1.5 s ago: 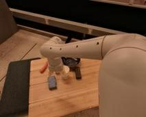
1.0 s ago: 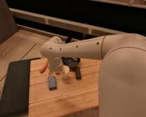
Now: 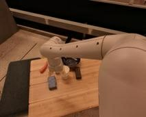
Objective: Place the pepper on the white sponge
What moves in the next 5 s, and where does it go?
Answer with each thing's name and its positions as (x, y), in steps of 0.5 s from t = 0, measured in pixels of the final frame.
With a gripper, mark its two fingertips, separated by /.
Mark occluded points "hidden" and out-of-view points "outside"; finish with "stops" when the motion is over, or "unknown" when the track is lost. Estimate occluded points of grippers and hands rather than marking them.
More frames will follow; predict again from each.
robot's right gripper: (51, 77)/(65, 75) (51, 77)/(65, 75) (52, 71)/(65, 68) (43, 66)/(55, 59) (38, 65)/(49, 58) (37, 65)/(49, 59) (37, 67)/(48, 61) (34, 65)/(45, 58) (36, 68)/(46, 62) (39, 68)/(49, 63) (39, 69)/(49, 64)

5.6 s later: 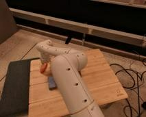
red pepper: (44, 67) (44, 67) (44, 66) (44, 66) (44, 64) (45, 63) (45, 64) (45, 68) (46, 72) (46, 76) (46, 78)
robot's right gripper: (41, 69)/(49, 66) (45, 67)/(46, 67) (45, 66)/(46, 66) (46, 67)/(46, 66) (45, 65)/(46, 65) (44, 64)/(45, 63) (45, 67)/(46, 66) (45, 69)/(46, 69) (45, 72)/(46, 72) (45, 76)/(46, 76) (46, 79)/(47, 79)

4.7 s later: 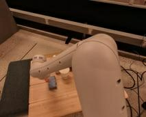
red pepper: (46, 78) (46, 78) (47, 78) (47, 79) (48, 79) (49, 80) (50, 80) (50, 81) (50, 82) (50, 83) (51, 84)
robot's right gripper: (46, 78)/(47, 78) (46, 79)/(47, 79) (46, 79)/(47, 79) (46, 79)/(47, 79) (49, 78)/(50, 78) (55, 77)/(56, 77) (49, 82)/(50, 82) (49, 82)/(50, 82) (49, 82)/(50, 82) (47, 85)/(56, 82) (45, 85)/(57, 82)

